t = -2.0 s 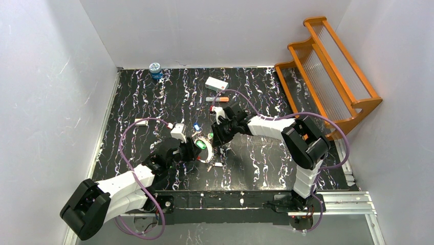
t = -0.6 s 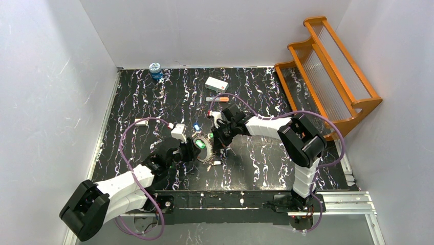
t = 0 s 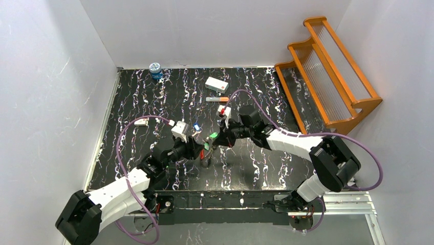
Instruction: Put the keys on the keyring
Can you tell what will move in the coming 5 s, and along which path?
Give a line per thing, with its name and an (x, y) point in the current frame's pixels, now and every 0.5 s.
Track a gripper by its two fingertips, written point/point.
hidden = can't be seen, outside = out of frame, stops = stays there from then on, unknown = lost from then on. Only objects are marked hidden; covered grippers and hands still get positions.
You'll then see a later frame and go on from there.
large metal keyring with red grip and attached tags: (206, 154) (216, 156) (215, 158) (213, 160) (211, 162) (212, 162) (214, 162) (214, 161) (214, 161) (212, 156) (211, 155)
key with green tag: (213, 137) (212, 143) (211, 146) (212, 151) (215, 164) (216, 164) (218, 161) (216, 161) (216, 162) (216, 156) (216, 153)
robot's left gripper: (197, 142)/(203, 144) (209, 146)/(213, 148) (207, 144)/(212, 150) (205, 142)/(211, 149) (209, 144)/(213, 150) (207, 144)/(211, 151) (206, 145)/(211, 155) (211, 146)/(213, 150) (213, 150)/(213, 150) (214, 143)/(214, 143) (210, 147)/(210, 147)

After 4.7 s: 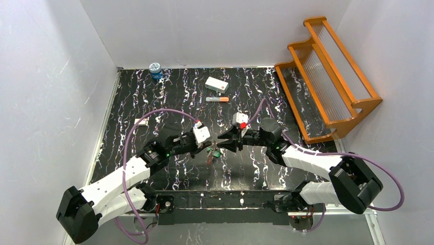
large metal keyring with red grip and attached tags: (212, 154) (211, 156) (210, 158) (210, 159) (213, 164) (213, 166) (214, 166) (214, 166) (214, 165) (214, 164) (213, 161)
key with green tag: (216, 153) (216, 154) (215, 155) (210, 149) (210, 157) (213, 165) (213, 164) (214, 163) (213, 162) stops
robot's left gripper: (211, 143)/(211, 143) (210, 148)/(210, 148) (211, 149)/(211, 149) (206, 143)/(210, 150) (203, 149)/(205, 153) (210, 154)/(211, 158) (212, 152)/(213, 154) (213, 152)/(214, 154) (212, 150)/(213, 153) stops
robot's right gripper: (216, 145)/(217, 137) (214, 148)/(214, 142) (212, 149)/(212, 148) (213, 151)/(213, 151) (213, 153)/(213, 153) (214, 155)/(214, 155) (214, 155)/(214, 155) (214, 155)/(214, 155) (214, 154)/(214, 154) (214, 154)/(214, 154) (216, 158)/(214, 142)

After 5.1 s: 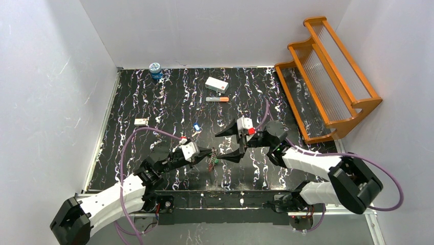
large metal keyring with red grip and attached tags: (213, 160) (213, 155) (212, 145) (206, 130) (198, 121) (197, 121) (192, 122) (188, 119) (184, 122) (189, 125) (193, 127)
key with green tag: (216, 160) (213, 154) (212, 145) (206, 132) (197, 124) (199, 125) hidden hidden hidden hidden (178, 134)
key with blue tag: (197, 129) hidden hidden hidden (197, 129) (197, 129) (197, 129) (197, 129) (199, 130) (205, 134) (211, 138)
robot's left gripper: (212, 151)/(212, 151) (209, 145)/(209, 145) (211, 135)/(211, 135) (203, 119)/(203, 119) (192, 108)/(192, 108) (189, 110)/(189, 110) (186, 113)/(186, 113) (180, 110)/(180, 110) (169, 110)/(169, 110) (166, 111)/(166, 111) (187, 117)/(187, 117)
robot's right gripper: (217, 157)/(215, 136) (210, 139)/(214, 120) (221, 110)/(230, 102) (238, 96)/(247, 98) (236, 107)/(246, 109) (223, 123)/(236, 121) (216, 127)/(230, 124) (210, 129)/(223, 125) (197, 128)/(209, 122) (199, 127)/(202, 125) (214, 136)/(215, 136)

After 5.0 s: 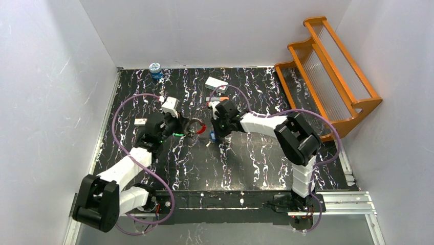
large metal keyring with red grip and attached tags: (195, 128) (199, 131) (197, 132) (195, 133) (195, 134) (204, 141) (210, 149) stops
key with green tag: (180, 135) (195, 131) (194, 131) (193, 131) (192, 131) hidden hidden hidden hidden hidden hidden
key with blue tag: (212, 138) (212, 139) (213, 138) (215, 136) (217, 135) (221, 133) (222, 135) (223, 143) (223, 148) (220, 146) (219, 147)
robot's left gripper: (189, 118)/(189, 118) (194, 121)/(194, 121) (189, 119)/(189, 119) (188, 120)/(188, 120) (192, 123)/(192, 123) (201, 130)/(201, 130) (215, 141)/(215, 141) stops
robot's right gripper: (215, 137)/(217, 136) (213, 140)/(220, 139) (212, 142)/(215, 142) (215, 138)/(215, 138) (217, 125)/(217, 125) (224, 121)/(224, 121) (223, 129)/(223, 129) (223, 143)/(223, 143) (224, 147)/(224, 147) (220, 145)/(220, 145) (219, 141)/(219, 141)

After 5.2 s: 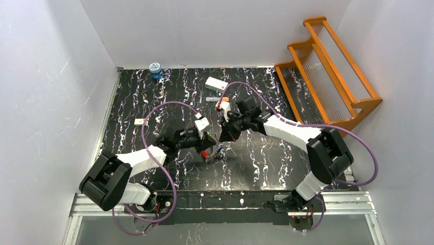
large metal keyring with red grip and attached tags: (210, 150) (209, 148) (202, 146) stops
key with blue tag: (219, 149) (221, 149) (221, 149) (221, 148) (222, 147) (225, 143) (224, 139) (213, 142) (211, 141) stops
robot's left gripper: (216, 143)/(216, 143) (215, 141)/(215, 141) (204, 137)/(204, 137) (202, 138)/(202, 138) (202, 138)/(202, 138) (202, 138)/(202, 138) (205, 139)/(205, 139) stops
robot's right gripper: (219, 140)/(219, 140) (220, 138)/(222, 136) (223, 145)/(230, 140) (219, 147)/(227, 140) (224, 142)/(224, 142) (225, 134)/(225, 134) (220, 136)/(220, 136) (212, 141)/(212, 141) (208, 136)/(208, 136) stops

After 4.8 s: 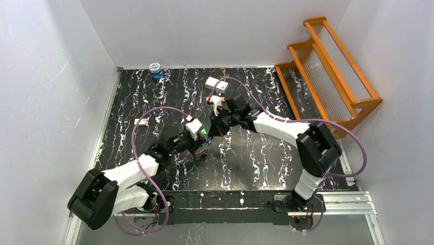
large metal keyring with red grip and attached tags: (201, 147) (201, 147) (201, 147) (201, 147) (204, 150) (206, 154) (209, 156) stops
key with blue tag: (210, 140) (210, 141) (210, 143) (210, 142) (211, 146) (211, 151) (212, 153) (212, 153) (223, 154) (230, 158) (227, 158)
robot's left gripper: (206, 140)/(206, 140) (206, 139)/(206, 139) (206, 139)/(206, 139) (206, 139)/(206, 139) (208, 144)/(208, 144) (209, 145)/(209, 145) (209, 146)/(209, 146) (208, 142)/(209, 146) (207, 143)/(210, 149) (212, 145)/(214, 150) (219, 151)/(220, 154)
robot's right gripper: (208, 135)/(208, 135) (210, 137)/(210, 137) (210, 139)/(212, 136) (210, 140)/(217, 128) (215, 149)/(217, 137) (210, 148)/(210, 141) (210, 146)/(210, 144) (210, 144)/(210, 144) (219, 147)/(219, 147) (224, 154)/(224, 154) (221, 154)/(221, 154)

